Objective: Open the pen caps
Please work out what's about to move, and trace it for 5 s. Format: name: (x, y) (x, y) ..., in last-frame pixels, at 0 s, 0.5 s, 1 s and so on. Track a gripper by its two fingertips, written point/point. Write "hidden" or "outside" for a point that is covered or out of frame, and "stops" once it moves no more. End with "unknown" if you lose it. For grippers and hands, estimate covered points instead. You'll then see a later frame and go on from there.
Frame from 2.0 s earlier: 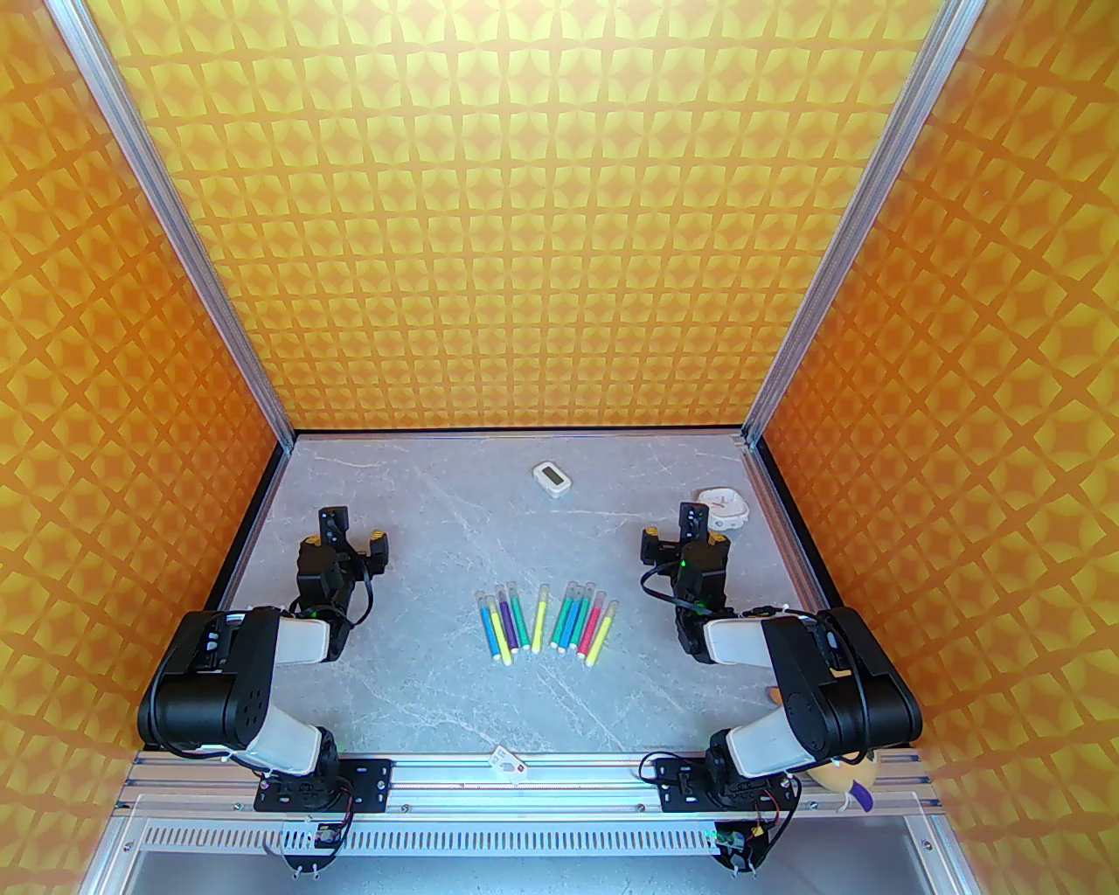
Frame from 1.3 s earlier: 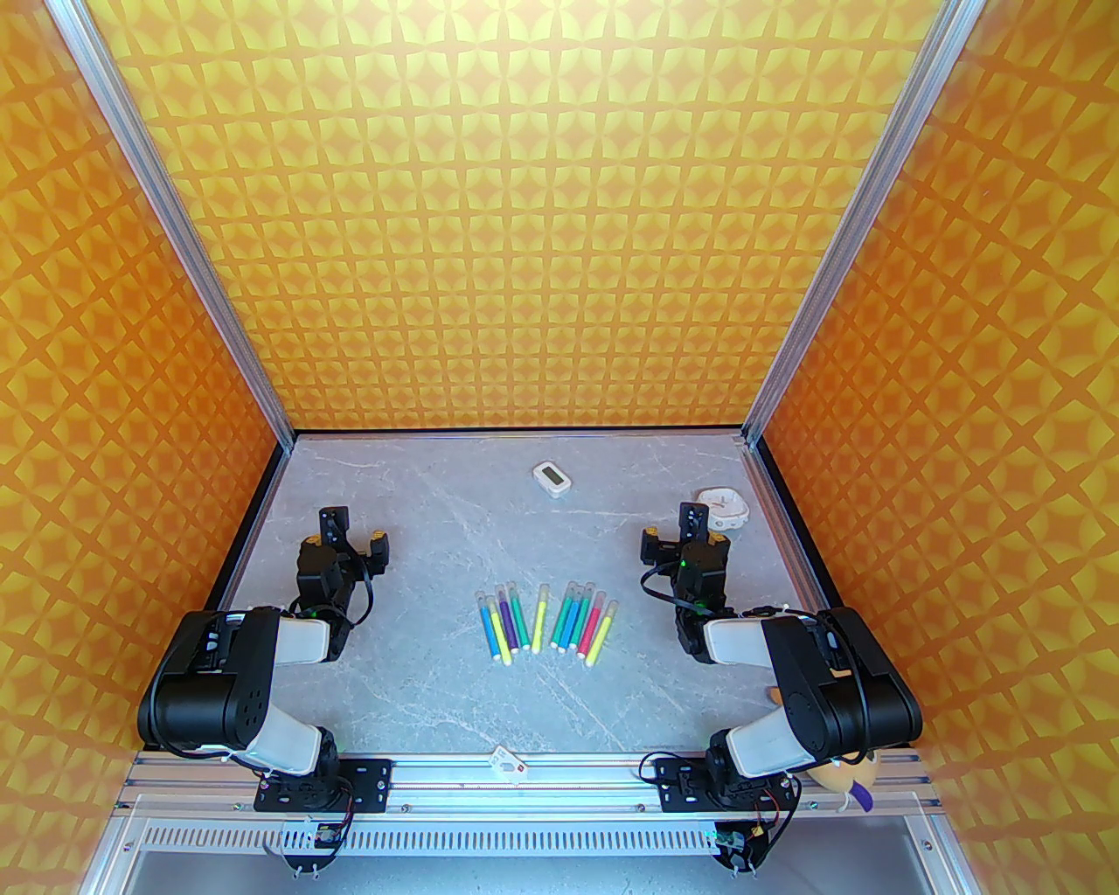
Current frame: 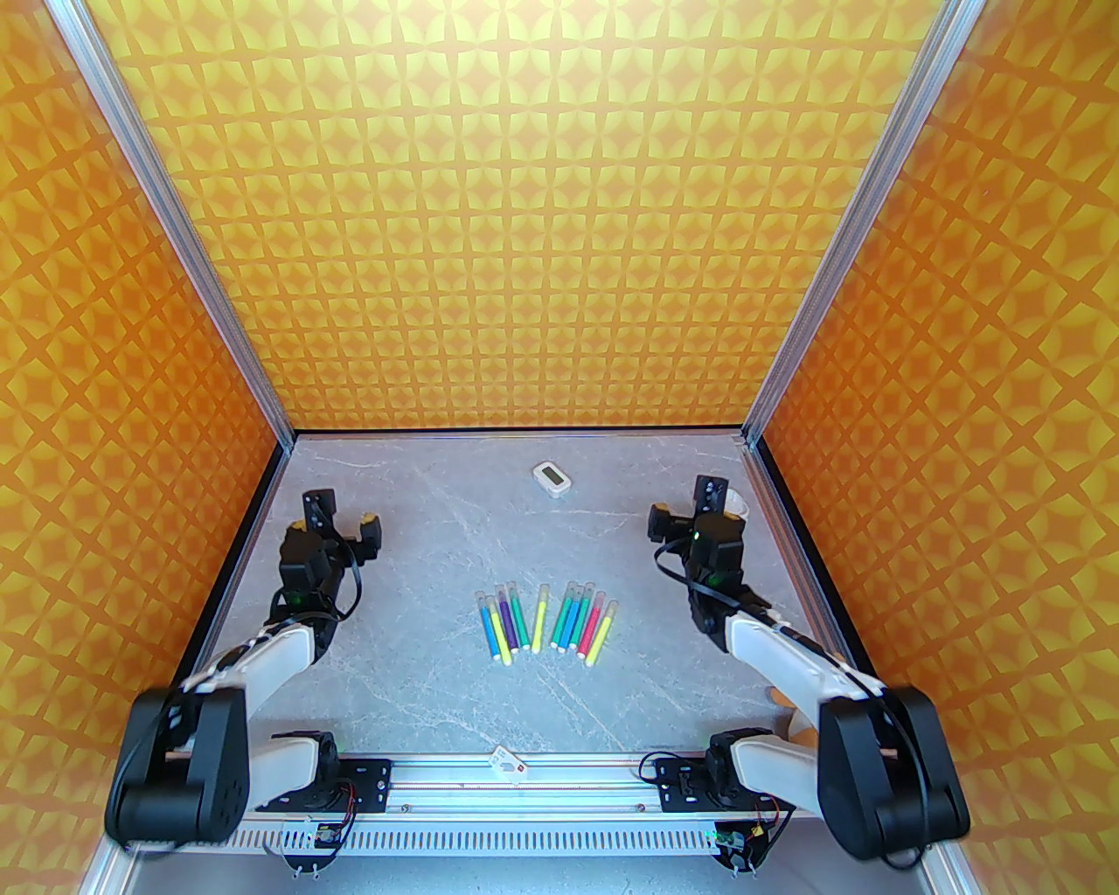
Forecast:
yellow highlighter pen: (601, 635) (601, 635) (601, 635) (601, 635) (603, 635) (605, 636) (608, 638) (608, 638) (608, 638) (587, 610) (557, 580)
clear pen cap: (612, 608) (612, 608) hidden hidden hidden hidden hidden hidden hidden hidden (549, 549)
left gripper: (297, 523)/(369, 516) (320, 512)/(390, 510) (333, 518)/(402, 516) (347, 524)/(414, 523) (354, 528)/(421, 526) (351, 527)/(419, 524) (348, 526)/(418, 523) (345, 525)/(417, 521) (348, 527)/(419, 524) (378, 524)/(442, 524) (413, 519)/(470, 525)
right gripper: (659, 505)/(731, 514) (631, 554)/(694, 552) (615, 582)/(665, 581) (599, 611)/(636, 609) (590, 628)/(619, 627) (590, 629)/(619, 629) (591, 631)/(619, 631) (592, 630)/(616, 630) (599, 628)/(614, 628) (580, 607)/(591, 605) (552, 585)/(561, 581)

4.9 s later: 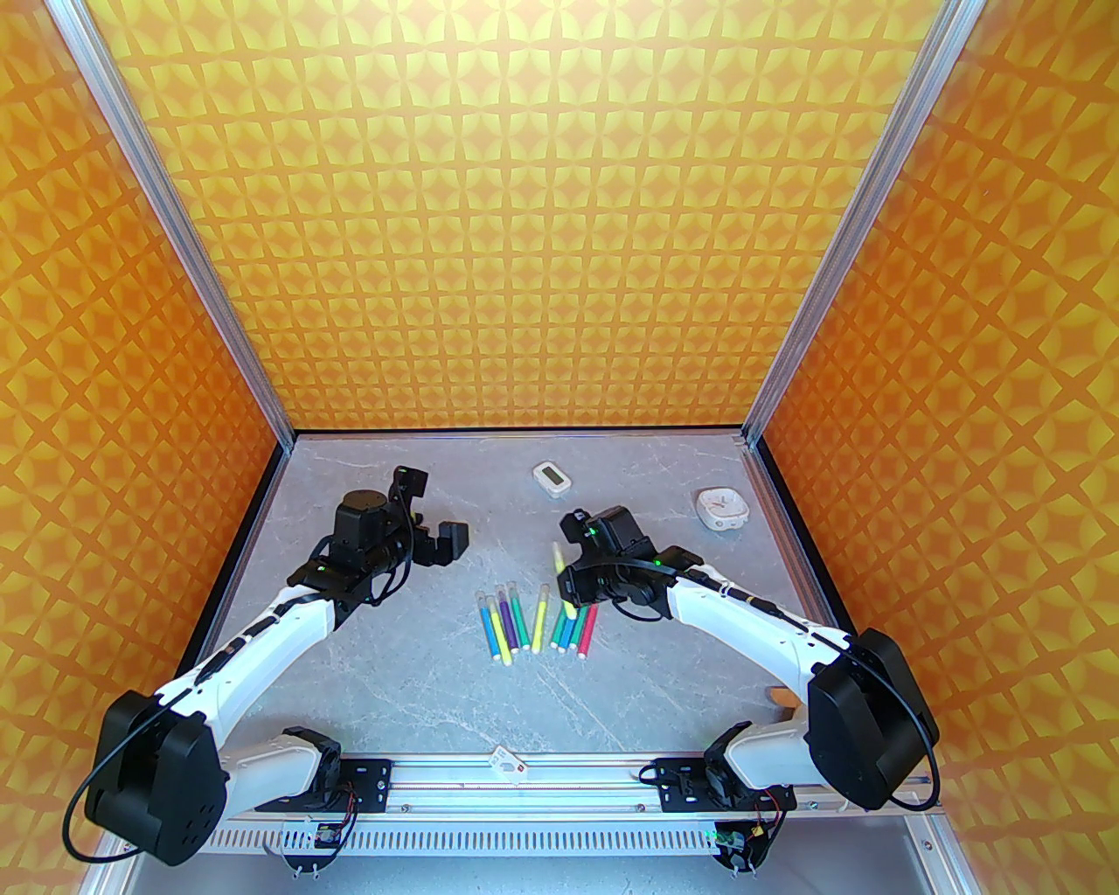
yellow highlighter pen: (565, 582) (525, 573) (514, 570) (512, 568) (510, 566) (511, 565) (514, 559) (514, 558) (518, 559) (526, 581) (547, 580)
clear pen cap: (558, 551) (516, 542) (505, 538) (505, 536) (504, 535) (504, 534) (505, 528) (505, 528) (507, 528) hidden hidden
left gripper: (406, 519)/(465, 524) (444, 517)/(488, 530) (469, 521)/(502, 531) (485, 523)/(510, 531) (496, 523)/(510, 530) (508, 525)/(511, 531) (512, 521)/(516, 526) (512, 519)/(516, 524) (514, 519)/(518, 524) (492, 493)/(496, 498) (465, 482)/(469, 487)
right gripper: (559, 586)/(568, 582) (521, 580)/(530, 575) (510, 579)/(519, 573) (508, 576)/(517, 571) (507, 575)/(516, 570) (507, 576)/(515, 570) (505, 579)/(514, 573) (504, 572)/(512, 566) (507, 573)/(516, 568) (520, 595)/(529, 590) (542, 594)/(551, 589)

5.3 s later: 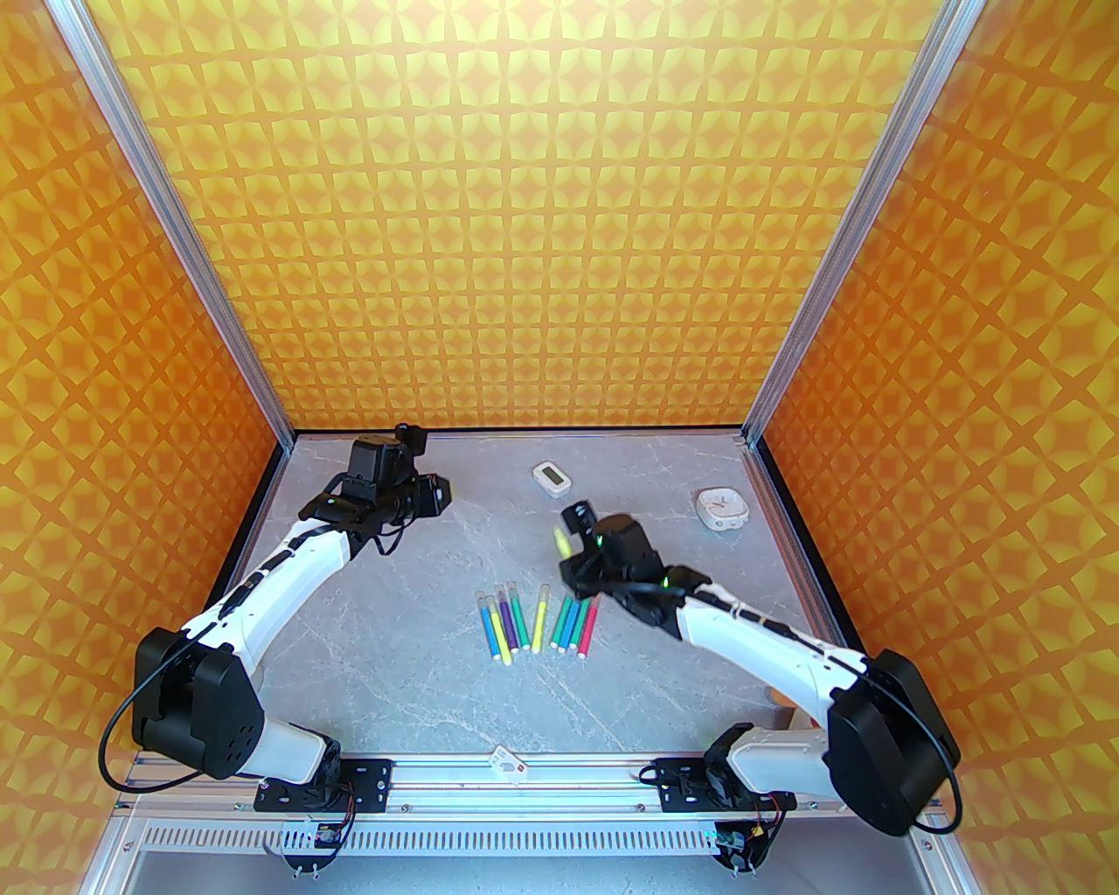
yellow highlighter pen: (570, 558) (620, 528) (639, 529) (644, 534) (649, 533) (648, 532) (647, 533) (647, 533) hidden hidden (647, 533)
left gripper: (444, 489)/(448, 495) (411, 515)/(416, 517) (405, 516)/(410, 518) (402, 515)/(407, 517) (400, 515)/(407, 517) (394, 514)/(407, 516) (387, 511)/(408, 513) (385, 511)/(412, 513) (389, 516)/(419, 518) stops
right gripper: (563, 572)/(573, 568) (612, 539)/(623, 538) (632, 533)/(642, 533) (637, 534)/(648, 534) (642, 531)/(652, 531) (637, 529)/(654, 529) (635, 527)/(658, 527) (625, 525)/(651, 525) (605, 560)/(631, 560) (588, 599)/(612, 599) (578, 620)/(602, 620)

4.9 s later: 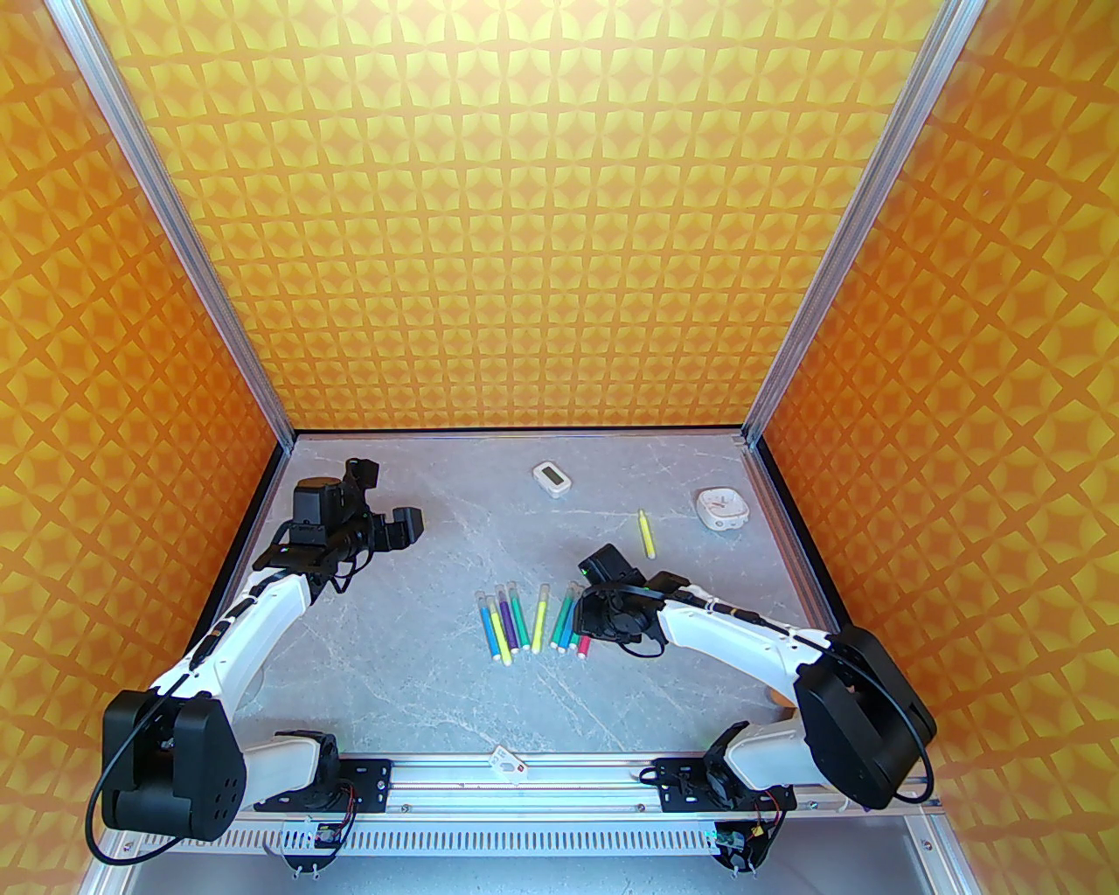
pink highlighter pen: (591, 626) (591, 626) (594, 628) (596, 629) (597, 628) (598, 628) (585, 588) (547, 566) (535, 565) stops
left gripper: (392, 519)/(421, 521) (392, 521)/(421, 523) (392, 519)/(421, 521) (390, 517)/(420, 519) (392, 517)/(421, 519) (393, 517)/(423, 519) (433, 522)/(458, 526) (483, 519)/(502, 526) (518, 526)/(530, 533) (532, 524)/(535, 530) (532, 522)/(535, 527)
right gripper: (577, 619)/(601, 619) (582, 624)/(605, 624) (582, 626)/(605, 626) (586, 622)/(605, 622) (588, 621)/(604, 621) (591, 621)/(603, 621) (577, 589)/(589, 588) (544, 579)/(553, 575) (532, 579)/(540, 573) stops

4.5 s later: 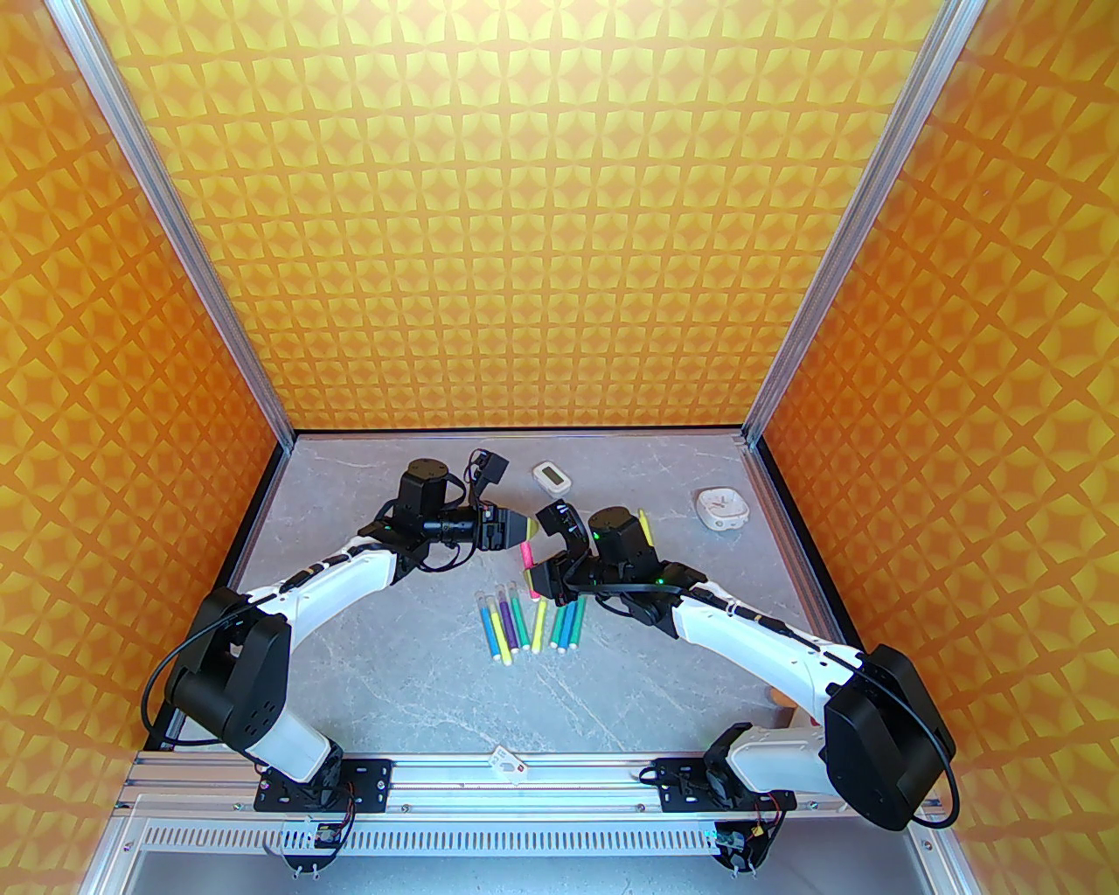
pink highlighter pen: (530, 563) (529, 561) (529, 558) (532, 554) (535, 559) (546, 591) (582, 561) (611, 538) (627, 533) (632, 527) (636, 531)
left gripper: (532, 524)/(535, 530) (532, 522)/(535, 527) (532, 520)/(536, 525) (533, 517)/(537, 523) (535, 519)/(539, 524) (509, 482)/(512, 488) (446, 495)/(451, 498) (415, 511)/(420, 513) stops
right gripper: (526, 580)/(535, 575) (523, 578)/(532, 573) (521, 574)/(530, 569) (521, 568)/(530, 563) (523, 570)/(532, 565) (540, 603)/(549, 598) (575, 575)/(586, 572) (603, 547)/(615, 545) (620, 536)/(632, 536) (625, 527)/(636, 527) (629, 528)/(640, 528)

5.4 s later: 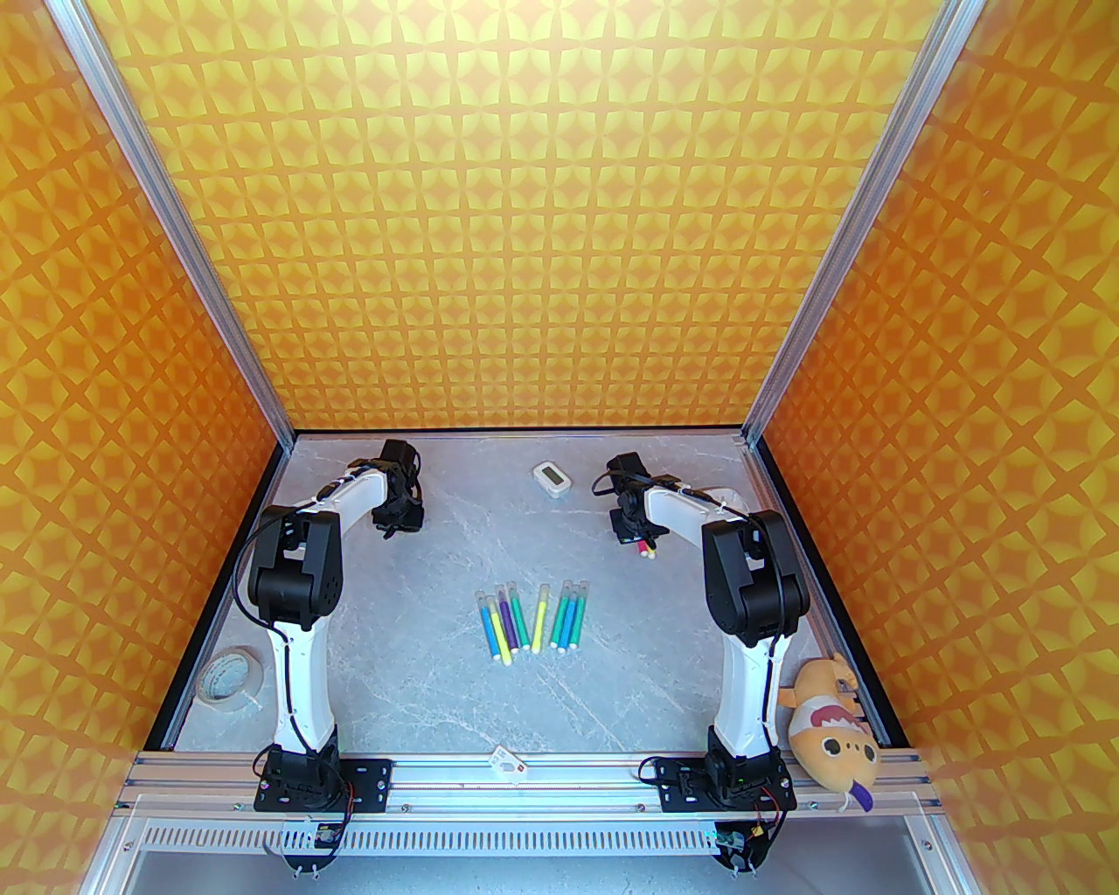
left gripper: (413, 512)/(421, 514) (404, 516)/(423, 517) (395, 500)/(416, 502) (395, 520)/(419, 522) (397, 528)/(422, 530) (399, 529)/(425, 531) (400, 530)/(427, 531) stops
right gripper: (629, 528)/(640, 528) (628, 530)/(643, 528) (622, 528)/(645, 526) (622, 523)/(646, 521) (607, 544)/(631, 543) (581, 584)/(604, 583) (568, 607)/(591, 607) (569, 613)/(591, 613) (571, 610)/(591, 610) stops

